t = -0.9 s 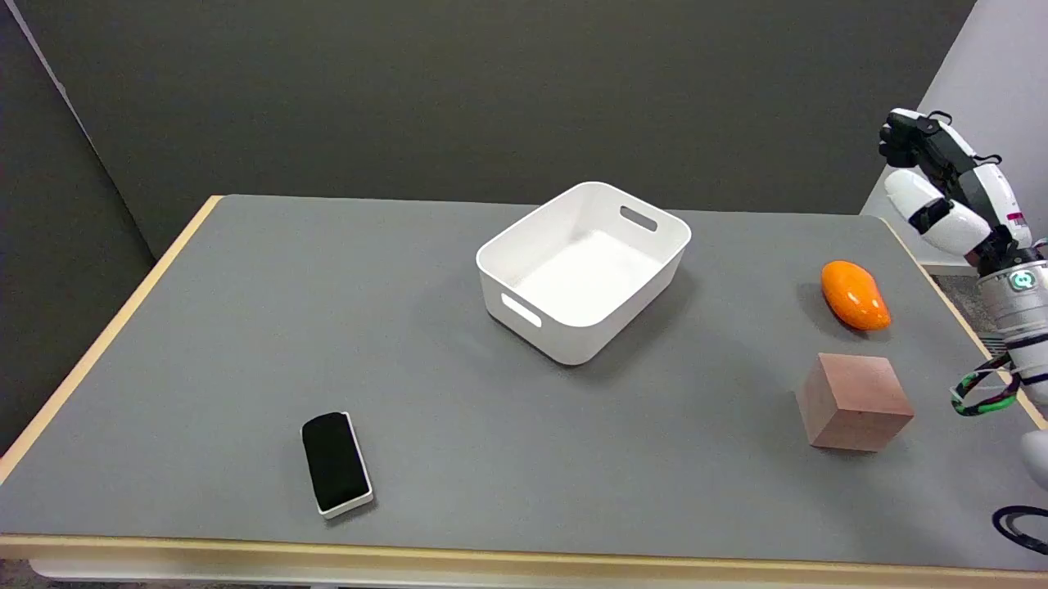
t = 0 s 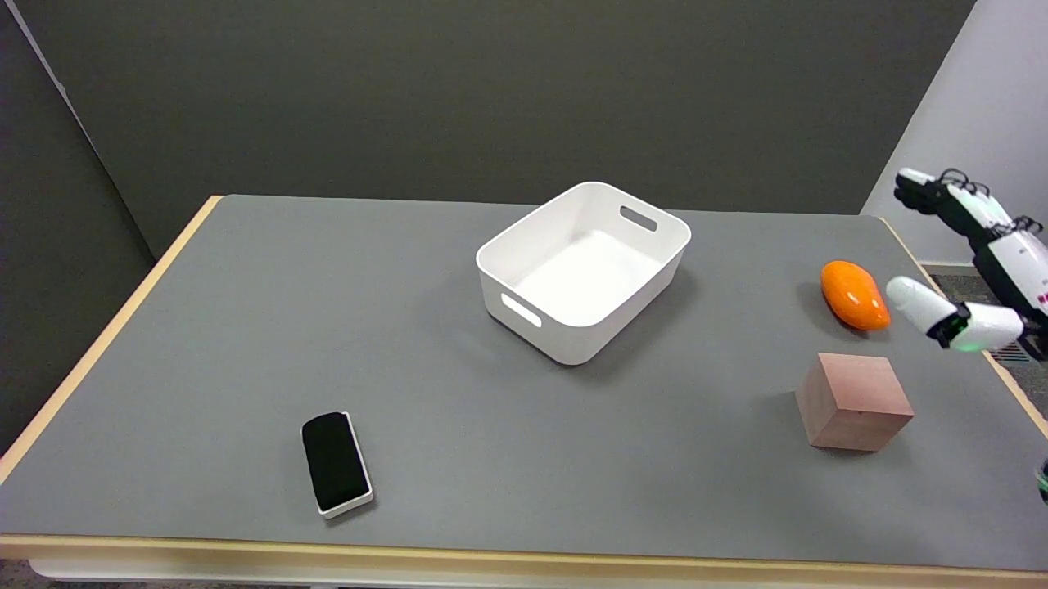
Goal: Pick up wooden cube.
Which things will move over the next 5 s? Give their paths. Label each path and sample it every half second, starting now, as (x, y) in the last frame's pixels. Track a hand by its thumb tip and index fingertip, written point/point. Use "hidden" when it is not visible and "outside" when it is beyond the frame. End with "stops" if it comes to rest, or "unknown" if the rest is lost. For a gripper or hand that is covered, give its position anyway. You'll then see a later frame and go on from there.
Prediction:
wooden cube: (853, 401) (853, 401) (853, 401) (853, 401) (853, 401) (853, 401) (853, 401) (853, 401) (852, 401) (842, 371) (828, 295)
five-fingered robot hand: (891, 286)/(899, 180) (876, 359)/(879, 239) (840, 425)/(833, 291) (825, 432)/(815, 298) (825, 434)/(817, 308) (815, 433)/(806, 313) (807, 429)/(799, 317) (799, 429)/(791, 331) (787, 419)/(809, 372) (777, 383)/(803, 351) (765, 304)/(795, 276)

